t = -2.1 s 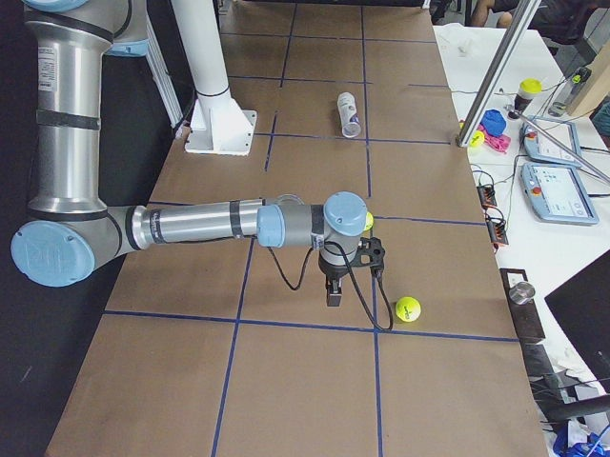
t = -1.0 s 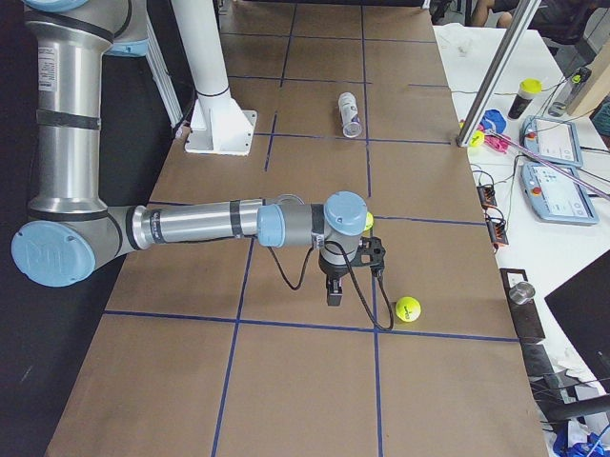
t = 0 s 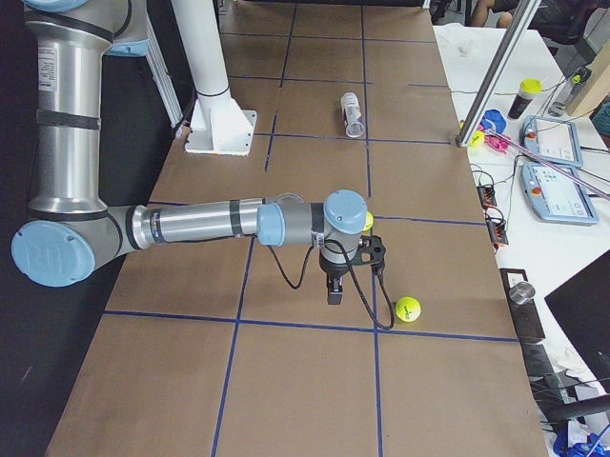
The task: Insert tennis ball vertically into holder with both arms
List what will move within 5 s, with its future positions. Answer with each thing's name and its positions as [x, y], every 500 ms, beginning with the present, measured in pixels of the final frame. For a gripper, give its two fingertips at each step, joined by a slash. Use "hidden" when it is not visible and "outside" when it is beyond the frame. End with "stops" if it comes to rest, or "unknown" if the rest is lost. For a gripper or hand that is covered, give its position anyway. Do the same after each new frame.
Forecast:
robot's left gripper: outside/[330, 2] [339, 16]/[332, 22] [347, 37]/[333, 40] [345, 60]/[327, 62] [352, 83]/[333, 87] [354, 101]/[334, 105] [360, 111]/[339, 115] [361, 116]/[340, 120] [359, 119]/[339, 123] [360, 122]/[340, 126] [362, 125]/[342, 129]

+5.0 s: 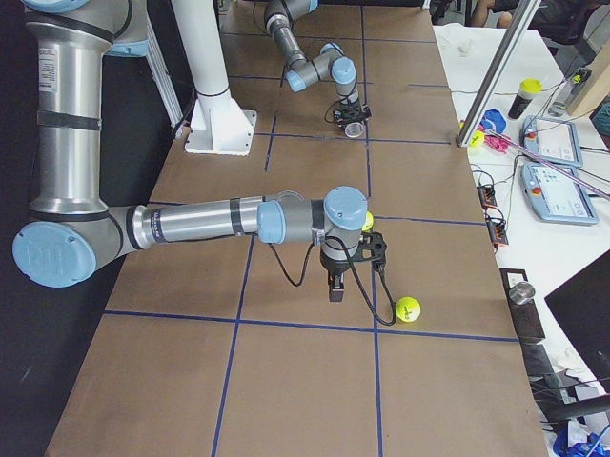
clear tennis ball can: [352, 115] [356, 112] [361, 109] [358, 108] [354, 107] [350, 107] [346, 108] [342, 110] [339, 112] stops
robot's left gripper: [362, 125]/[342, 130] [362, 125]/[347, 129] [370, 116]/[354, 121] [377, 102]/[362, 111] [373, 87]/[361, 94] [362, 92]/[351, 99] [359, 93]/[348, 100] [354, 94]/[343, 101] [350, 97]/[339, 105] [347, 99]/[336, 107] [346, 100]/[334, 108]
robot's right gripper: [332, 265]/[334, 296] [332, 264]/[334, 295] [332, 263]/[334, 294] [333, 257]/[335, 288] [340, 232]/[341, 263] [347, 214]/[351, 242] [360, 195]/[364, 220] [363, 189]/[368, 212] [358, 190]/[364, 212] [358, 198]/[363, 219] [362, 202]/[369, 222]

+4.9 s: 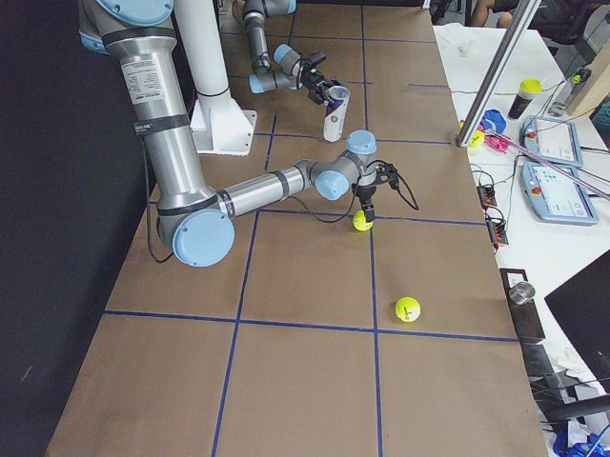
yellow tennis ball: [363, 221] [363, 221] [363, 222] [364, 216] [362, 178] [355, 113] [342, 85] hidden hidden hidden hidden
robot's right gripper: [362, 201]/[368, 221] [362, 205]/[368, 224] [361, 210]/[367, 228] [364, 215]/[369, 228] [367, 176]/[372, 189] [358, 103]/[359, 118] [342, 76]/[341, 91] [340, 78]/[338, 92] [339, 79]/[337, 94] [340, 76]/[337, 96] [352, 98]/[350, 118]

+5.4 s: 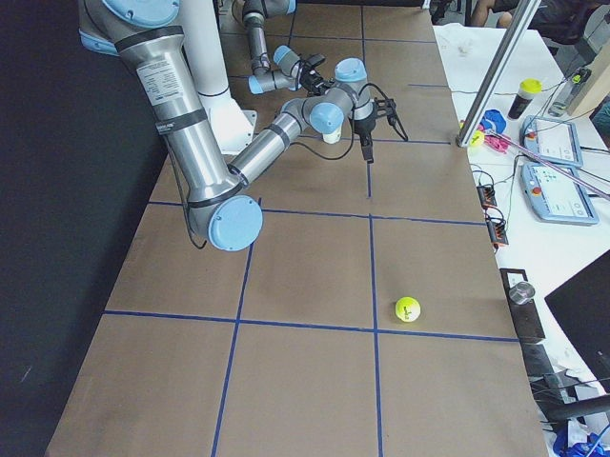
yellow tennis ball: [408, 308] [408, 308] [408, 308] [408, 308] [408, 308] [408, 307] [409, 305] [403, 265] [395, 211] [373, 151] [344, 88]
robot's right gripper: [370, 143]/[371, 163] [398, 214]/[405, 234] [416, 279]/[427, 301] [419, 289]/[430, 311] [412, 296]/[422, 318] [402, 298]/[412, 320] [402, 302]/[411, 320] [411, 275]/[420, 289] [397, 214]/[405, 229] [368, 132]/[370, 148] [344, 81]/[343, 96]

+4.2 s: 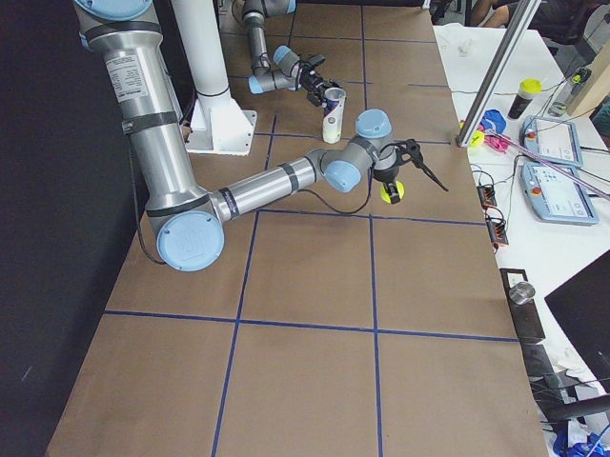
yellow tennis ball: [392, 191] [363, 128] [340, 81] [336, 80] [334, 85] [335, 90] hidden hidden hidden hidden hidden
robot's left gripper: [345, 101]/[332, 110] [345, 101]/[332, 110] [345, 101]/[332, 110] [345, 101]/[332, 110] [345, 101]/[332, 110] [344, 102]/[332, 110] [344, 101]/[332, 110] [345, 97]/[331, 107] [347, 79]/[332, 87] [365, 50]/[351, 58] [384, 40]/[373, 49]
robot's right gripper: [388, 185]/[394, 200] [357, 108]/[358, 124] [339, 74]/[337, 90] [333, 74]/[332, 89] [335, 78]/[333, 93] [335, 76]/[333, 96] [337, 76]/[334, 96] [348, 86]/[346, 107] [358, 105]/[358, 126] [364, 132]/[367, 153] [368, 166]/[374, 187]

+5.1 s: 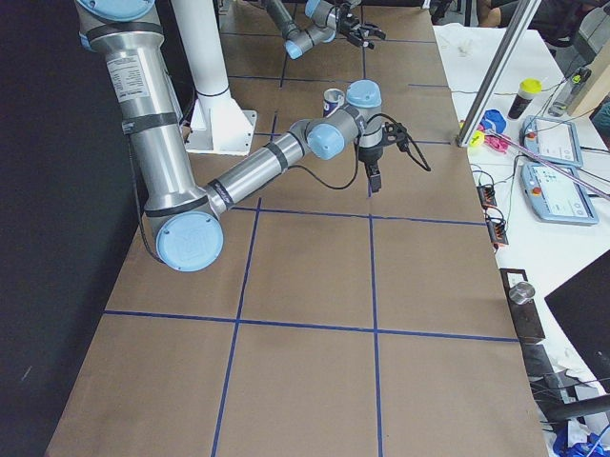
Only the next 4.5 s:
robot's left gripper: [384, 40]/[374, 49] [393, 33]/[385, 43] [385, 13]/[380, 20] [368, 3]/[365, 10] outside/[357, 5] outside/[354, 1] outside/[346, 3] outside/[340, 2] stops
robot's right gripper: [369, 170]/[375, 191] [378, 209]/[387, 232] [381, 251]/[388, 280] [361, 283]/[366, 315] [347, 288]/[350, 321] [345, 291]/[348, 323] [343, 292]/[346, 324] [343, 292]/[346, 324] [339, 295]/[343, 328] [338, 294]/[342, 327]

